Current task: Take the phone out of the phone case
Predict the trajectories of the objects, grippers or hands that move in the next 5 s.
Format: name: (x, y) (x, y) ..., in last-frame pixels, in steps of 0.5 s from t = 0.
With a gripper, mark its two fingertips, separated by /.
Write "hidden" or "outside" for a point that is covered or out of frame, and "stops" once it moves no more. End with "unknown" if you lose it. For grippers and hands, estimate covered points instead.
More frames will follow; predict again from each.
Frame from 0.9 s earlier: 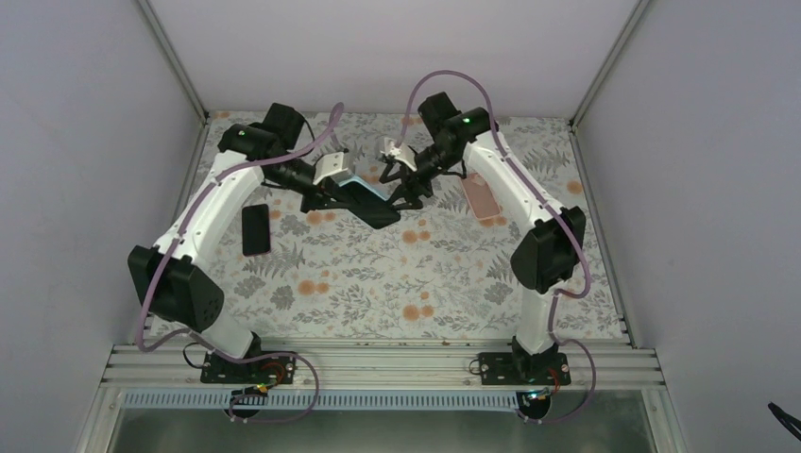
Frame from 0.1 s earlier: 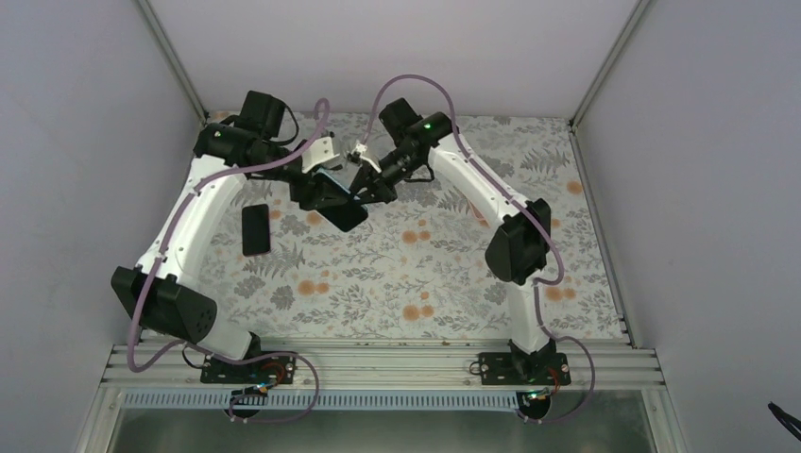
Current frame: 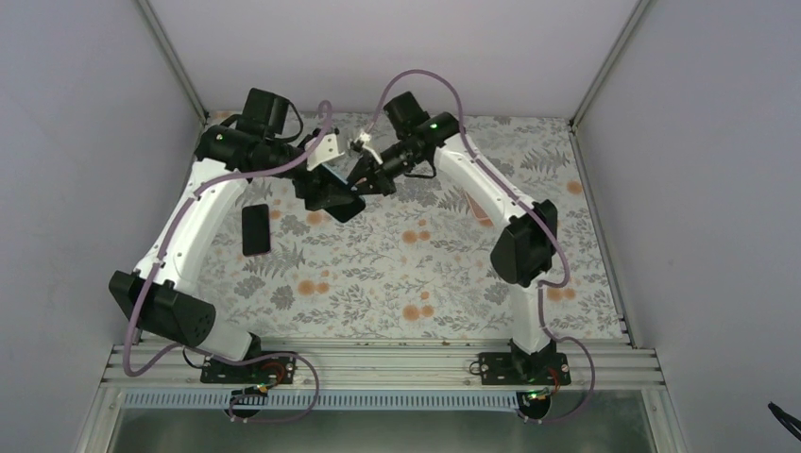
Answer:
black phone: (337, 195) (355, 111) (369, 42) (370, 41) (369, 38) (375, 32) (380, 29) (385, 43) (357, 96) (344, 175) (376, 232)
light blue phone case: (338, 194) (356, 110) (371, 42) (372, 41) (370, 38) (379, 32) (383, 29) (388, 43) (449, 89) (516, 171) (536, 224)
robot's left gripper: (345, 157)/(351, 198) (334, 82)/(363, 130) (359, 63)/(393, 101) (358, 47)/(397, 84) (355, 46)/(394, 81) (348, 45)/(382, 66) (349, 46)/(365, 51) (368, 63)/(371, 65) (312, 98)/(315, 99) (331, 195)/(331, 197) (365, 238)/(365, 240)
robot's right gripper: (345, 191)/(345, 189) (400, 83)/(401, 82) (384, 54)/(385, 53) (386, 55)/(387, 54) (385, 53)/(386, 52) (383, 48)/(385, 47) (378, 55)/(379, 53) (390, 72)/(391, 71) (483, 92)/(485, 91) (534, 189)/(536, 188) (546, 242)/(548, 242)

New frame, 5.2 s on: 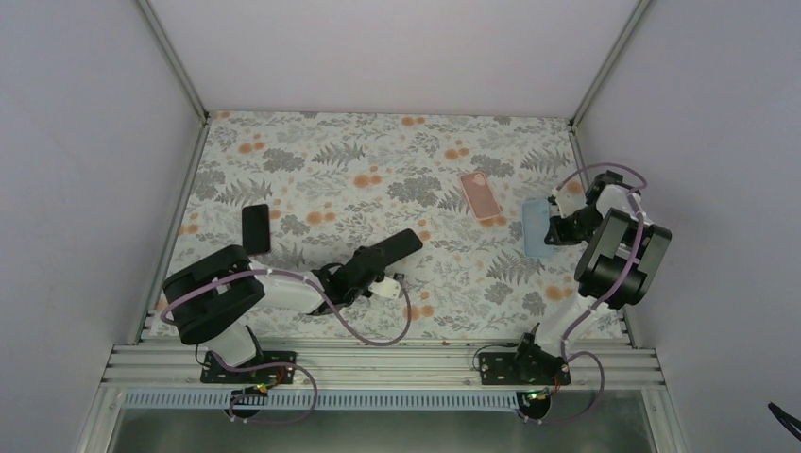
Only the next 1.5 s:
robot's left gripper: (382, 248)/(376, 267) (402, 261)/(386, 299) (294, 120)/(319, 160) (160, 173)/(205, 177)
robot's right gripper: (550, 243)/(552, 243) (560, 246)/(597, 238) (554, 179)/(600, 168) (544, 193)/(586, 189)

